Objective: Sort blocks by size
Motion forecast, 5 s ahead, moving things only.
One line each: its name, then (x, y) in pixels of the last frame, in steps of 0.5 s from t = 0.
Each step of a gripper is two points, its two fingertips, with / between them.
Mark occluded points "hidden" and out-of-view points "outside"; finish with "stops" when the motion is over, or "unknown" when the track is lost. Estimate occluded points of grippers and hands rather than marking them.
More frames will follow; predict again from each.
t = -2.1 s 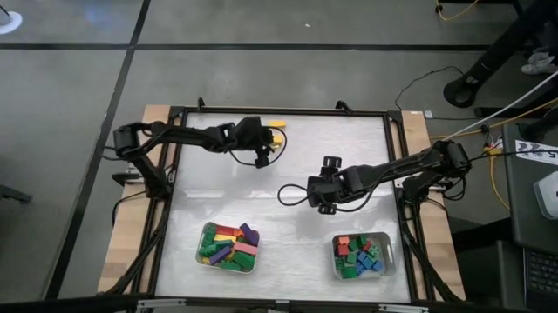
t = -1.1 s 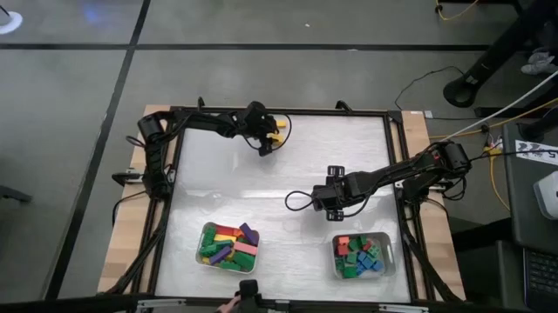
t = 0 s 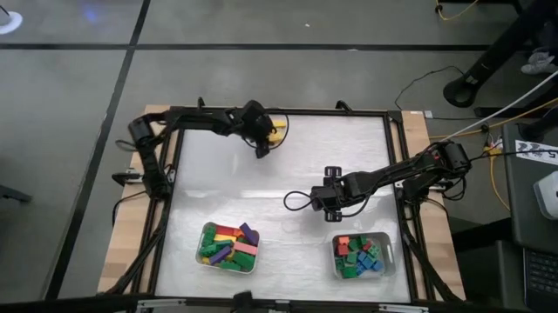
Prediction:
yellow rectangular block: (274, 137) (240, 196) (224, 232) (221, 236) (221, 237) hidden hidden hidden (220, 236) stops
robot's left gripper: (273, 139)/(275, 144) (226, 198)/(226, 203) (219, 233)/(220, 240) (214, 242)/(218, 248) (217, 239)/(220, 245) (213, 244)/(217, 254) (227, 232)/(231, 241) (264, 176)/(269, 184) (277, 118)/(284, 126) (279, 117)/(286, 122) (277, 114)/(285, 119)
robot's right gripper: (324, 199)/(324, 187) (321, 200)/(321, 189) (330, 196)/(328, 183) (343, 195)/(342, 182) (365, 183)/(364, 169) stops

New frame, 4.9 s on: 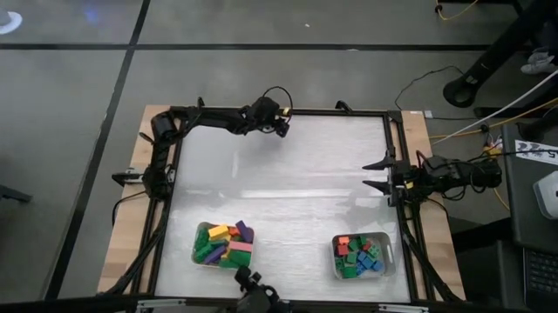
robot's left gripper: (277, 115)/(285, 120) (267, 119)/(274, 124) (266, 121)/(272, 124) (259, 131)/(264, 133) (264, 131)/(268, 136) (265, 128)/(269, 138) (266, 130)/(270, 139) (268, 132)/(269, 135) (277, 131)/(277, 131) (275, 129)/(279, 137) (273, 133)/(277, 141)
robot's right gripper: (362, 182)/(362, 169) (362, 182)/(362, 169) (362, 182)/(362, 169) (362, 182)/(362, 169) (362, 182)/(362, 169) (362, 182)/(362, 169) (362, 182)/(362, 169) (354, 177)/(357, 165) (354, 178)/(356, 167) (354, 183)/(355, 171) (350, 183)/(351, 171)

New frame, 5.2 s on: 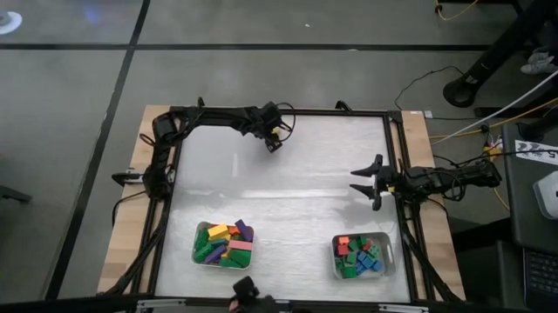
long yellow block: (275, 132) (276, 133) (267, 146) (251, 163) hidden hidden hidden (208, 253) stops
robot's left gripper: (271, 131)/(276, 139) (272, 137)/(273, 139) (265, 148)/(266, 150) (237, 177)/(237, 179) (213, 222)/(214, 224) (211, 245)/(213, 250) (224, 226)/(226, 235) (213, 155)/(217, 164) (190, 118)/(197, 125) (187, 131)/(193, 134) (221, 156)/(225, 161)
robot's right gripper: (350, 185)/(351, 173) (350, 186)/(351, 175) (350, 185)/(350, 174) (353, 200)/(350, 187) stops

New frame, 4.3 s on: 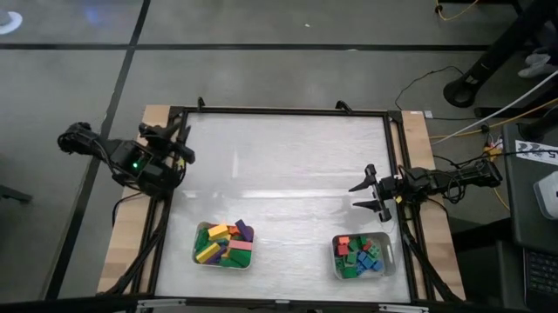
robot's left gripper: (183, 121)/(190, 126) (206, 149)/(212, 153) (231, 156)/(233, 161) (226, 158)/(227, 164) (220, 161)/(221, 167) (219, 177)/(217, 184) (221, 161)/(222, 167) stops

